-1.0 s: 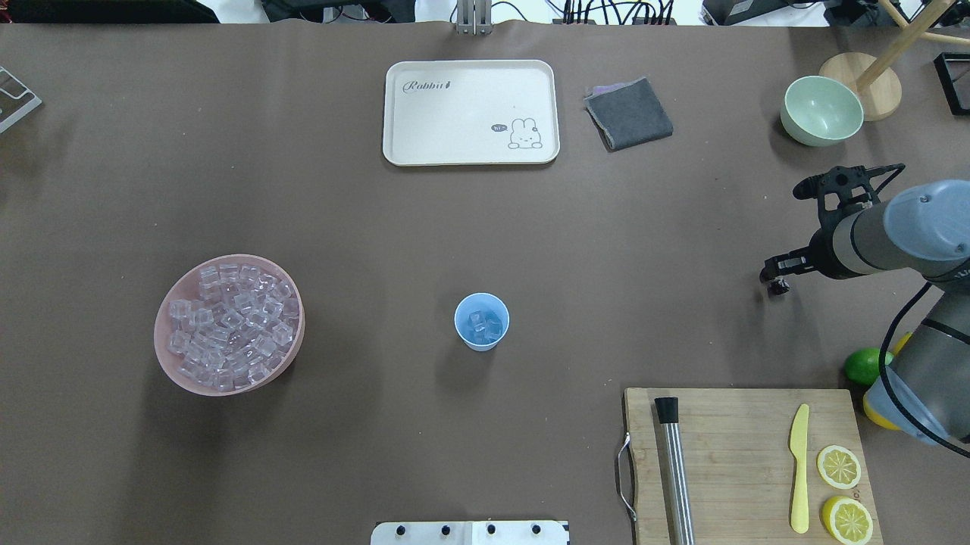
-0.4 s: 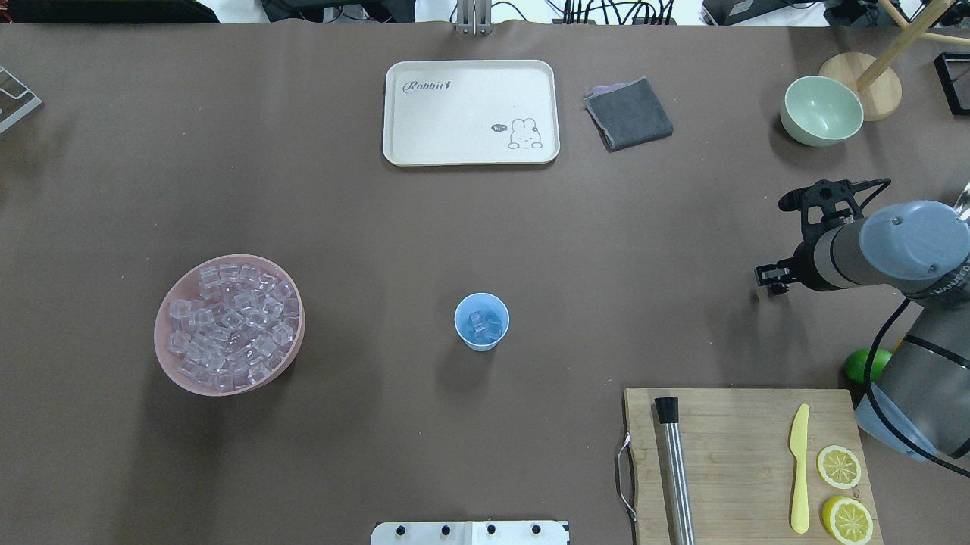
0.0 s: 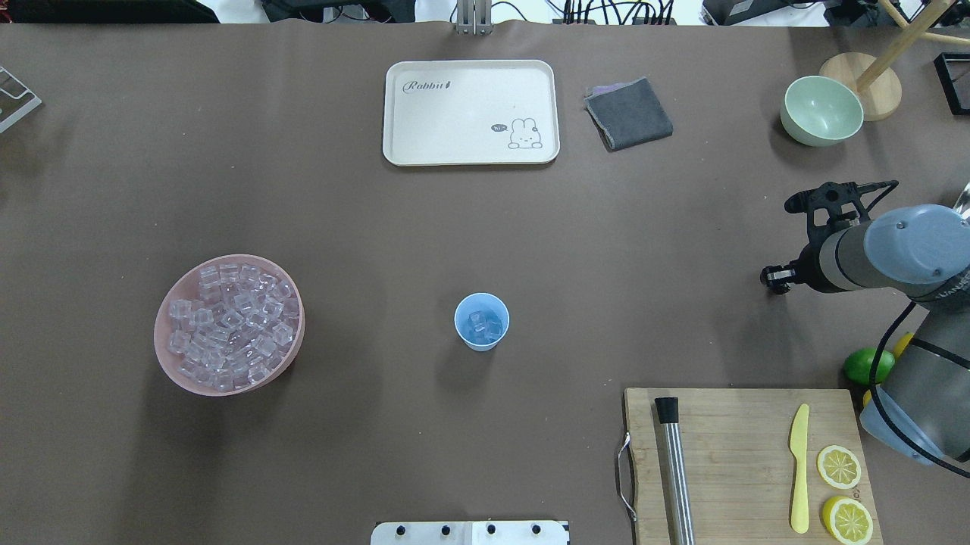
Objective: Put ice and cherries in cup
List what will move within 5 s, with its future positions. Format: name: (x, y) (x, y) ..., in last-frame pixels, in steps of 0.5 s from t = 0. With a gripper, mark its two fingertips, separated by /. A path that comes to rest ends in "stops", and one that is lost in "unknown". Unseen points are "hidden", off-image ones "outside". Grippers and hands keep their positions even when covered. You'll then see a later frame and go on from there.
pair of dark cherries: (773, 282) (765, 277) (681, 259) (555, 274) (467, 305) (470, 321) stops
robot's right gripper: (779, 273)/(794, 271) (780, 269)/(781, 269) (715, 243)/(717, 242) (560, 267)/(562, 267) (475, 302)/(477, 301) (460, 303)/(490, 298) (464, 316)/(524, 306) (539, 278)/(599, 270) (661, 242)/(721, 225) (863, 227)/(924, 200) outside

